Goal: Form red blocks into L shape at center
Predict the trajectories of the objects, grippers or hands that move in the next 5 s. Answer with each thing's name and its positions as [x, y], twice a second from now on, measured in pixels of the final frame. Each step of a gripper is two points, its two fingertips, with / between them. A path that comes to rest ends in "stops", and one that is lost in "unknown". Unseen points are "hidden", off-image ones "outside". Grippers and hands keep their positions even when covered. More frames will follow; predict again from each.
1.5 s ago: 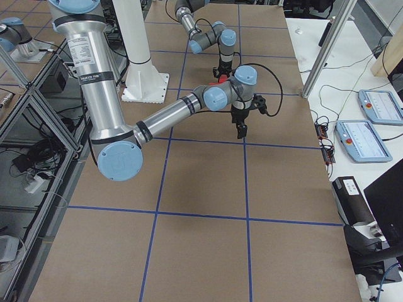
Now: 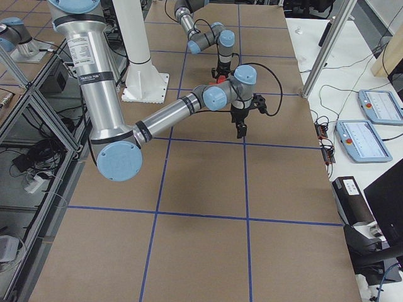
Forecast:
robot's left gripper: [218, 83]/[226, 84] [217, 84]/[224, 85] [216, 84]/[224, 85] [216, 84]/[224, 85] [217, 83]/[225, 85] [215, 82]/[227, 84] [214, 80]/[227, 82] [217, 69]/[231, 72] [220, 51]/[231, 57] [219, 26]/[225, 33] [228, 5]/[230, 13]
robot's right gripper: [234, 123]/[239, 137] [234, 123]/[239, 137] [234, 123]/[239, 137] [234, 123]/[239, 137] [234, 123]/[239, 137] [234, 123]/[239, 138] [234, 123]/[239, 137] [236, 121]/[241, 136] [239, 124]/[245, 138] [242, 137]/[247, 152] [244, 155]/[249, 174]

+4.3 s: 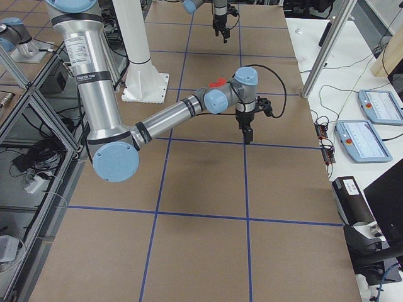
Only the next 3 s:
robot's left gripper: [218, 36]/[225, 42] [224, 15]/[227, 22] outside/[230, 1] outside stops
robot's right gripper: [241, 130]/[247, 144] [245, 145]/[249, 162] [241, 170]/[245, 190] [236, 180]/[238, 202] [233, 182]/[233, 204] [230, 181]/[229, 204] [230, 181]/[229, 204]

